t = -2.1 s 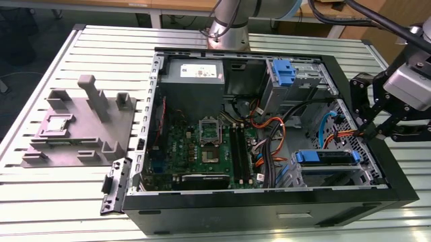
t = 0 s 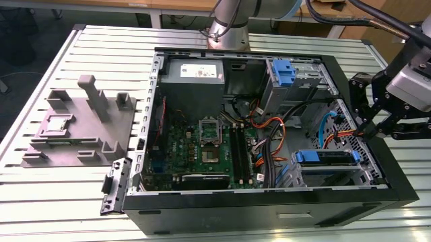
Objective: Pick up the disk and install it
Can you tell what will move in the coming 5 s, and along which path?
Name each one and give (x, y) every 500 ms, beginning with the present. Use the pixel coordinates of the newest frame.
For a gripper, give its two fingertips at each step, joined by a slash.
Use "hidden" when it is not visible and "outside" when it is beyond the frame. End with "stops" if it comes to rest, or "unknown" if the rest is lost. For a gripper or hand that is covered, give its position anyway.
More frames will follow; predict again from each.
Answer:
gripper: (359, 133)/(366, 138) (358, 132)/(366, 137) (358, 129)/(366, 134) (360, 130)/(368, 135) (361, 130)/(369, 135) (364, 130)/(372, 134) stops

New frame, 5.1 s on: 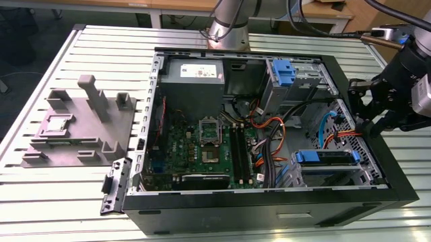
gripper: (360, 130)/(373, 134) (364, 132)/(369, 133) (364, 132)/(369, 133) (366, 130)/(370, 132) (366, 130)/(370, 132) (361, 130)/(366, 132) stops

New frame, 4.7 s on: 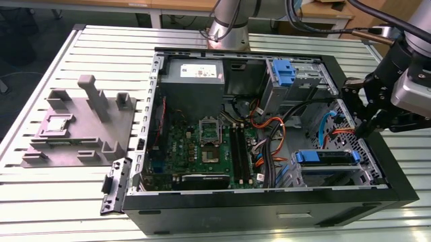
gripper: (360, 132)/(364, 134) (360, 133)/(364, 135) (360, 133)/(364, 136) (360, 134)/(364, 137) (358, 135)/(362, 137) (352, 135)/(356, 137) stops

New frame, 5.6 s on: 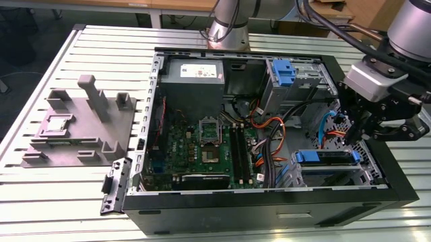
gripper: (351, 138)/(355, 140) (351, 139)/(354, 142) (349, 140)/(352, 143) (346, 141)/(349, 144) (346, 142)/(348, 145) (341, 143)/(343, 146) (341, 144)/(343, 147) stops

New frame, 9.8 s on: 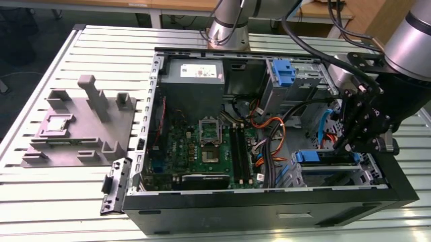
gripper: (341, 150)/(342, 153) (341, 150)/(342, 154) (341, 150)/(342, 154) (342, 147)/(345, 153) (344, 144)/(347, 151) (345, 148)/(345, 148) stops

